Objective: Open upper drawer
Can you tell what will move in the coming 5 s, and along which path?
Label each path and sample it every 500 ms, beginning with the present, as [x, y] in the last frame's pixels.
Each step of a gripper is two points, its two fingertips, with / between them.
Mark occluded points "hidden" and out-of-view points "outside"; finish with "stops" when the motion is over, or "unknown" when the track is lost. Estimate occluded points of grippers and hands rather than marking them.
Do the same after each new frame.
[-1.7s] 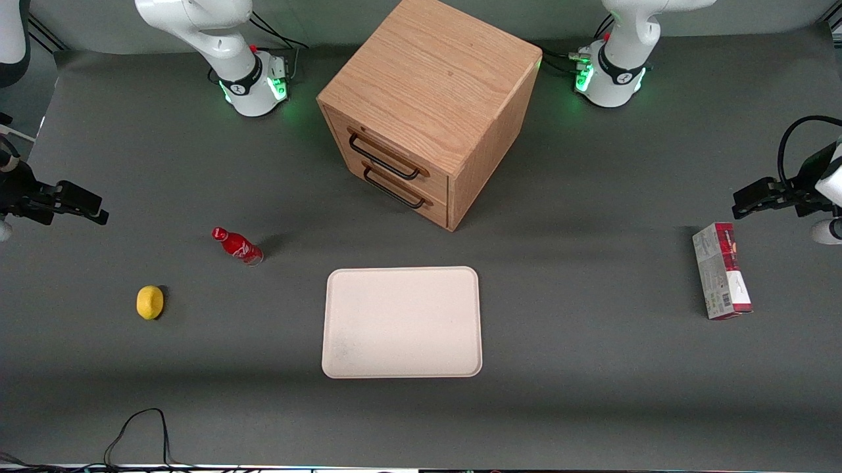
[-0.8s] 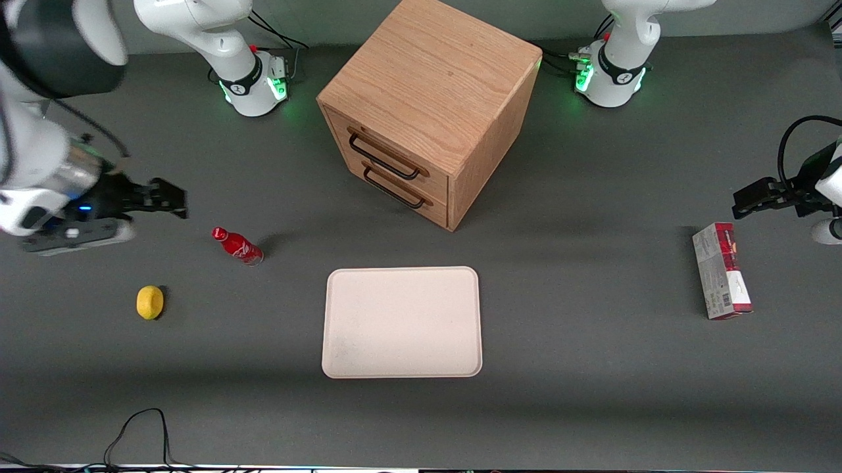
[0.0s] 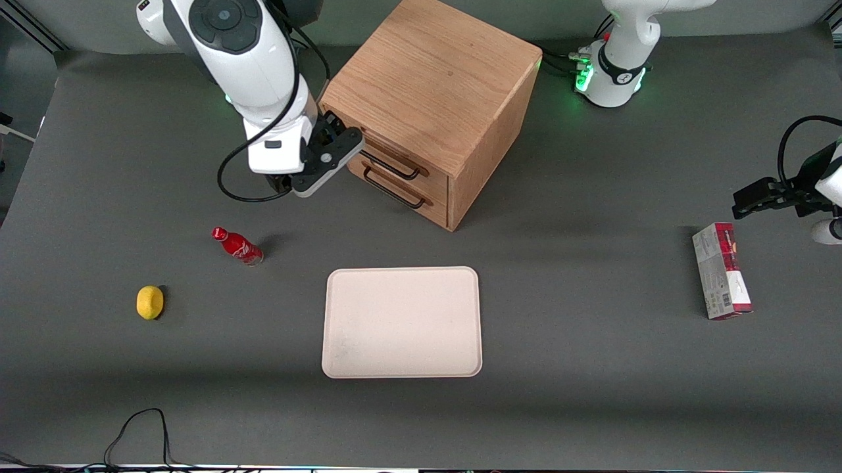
gripper: [300, 189]/[336, 156] [327, 183]/[359, 147] [346, 175]/[374, 138] [350, 175]/[376, 137] [355, 185]/[379, 150] [361, 186]/[385, 151] [358, 188]/[382, 154] [358, 191]/[382, 158] [357, 194]/[381, 161] stops

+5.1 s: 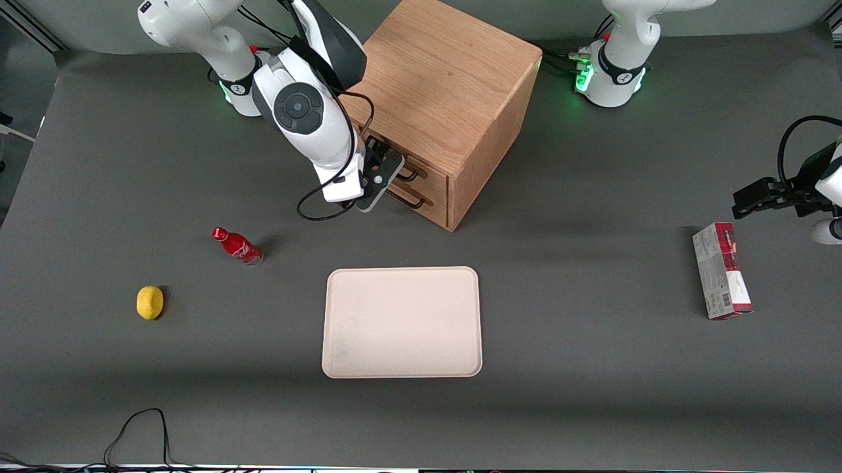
wooden upper drawer with black handle: [424, 109] [414, 122] [407, 131] [396, 145] [384, 160] [374, 174] [363, 187] [355, 197] stops
gripper: [357, 198]/[380, 166] [342, 211]/[367, 179] [331, 220]/[358, 188] [316, 230]/[345, 200] [300, 249]/[330, 218] [296, 266]/[326, 234] [281, 286]/[311, 253] [274, 296]/[303, 262] [269, 292]/[299, 258] [246, 287]/[279, 251] [158, 266]/[207, 243]

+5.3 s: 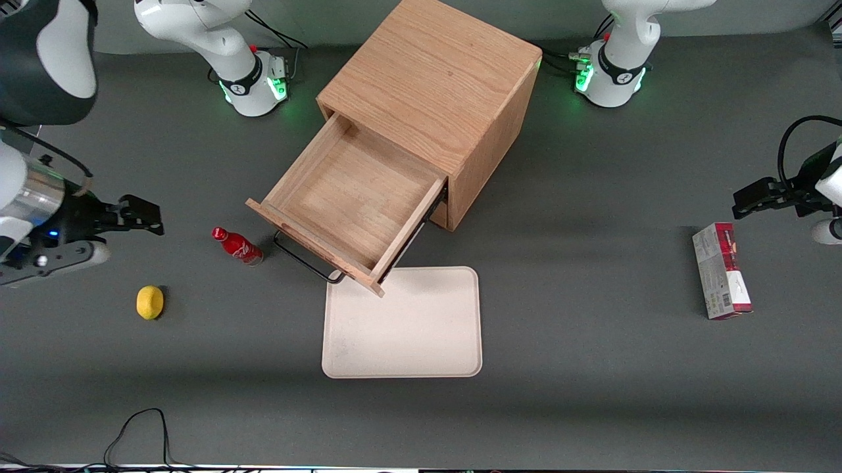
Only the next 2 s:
gripper: [110, 246]/[162, 231] [70, 228]/[121, 221] [61, 220]/[112, 214] stops

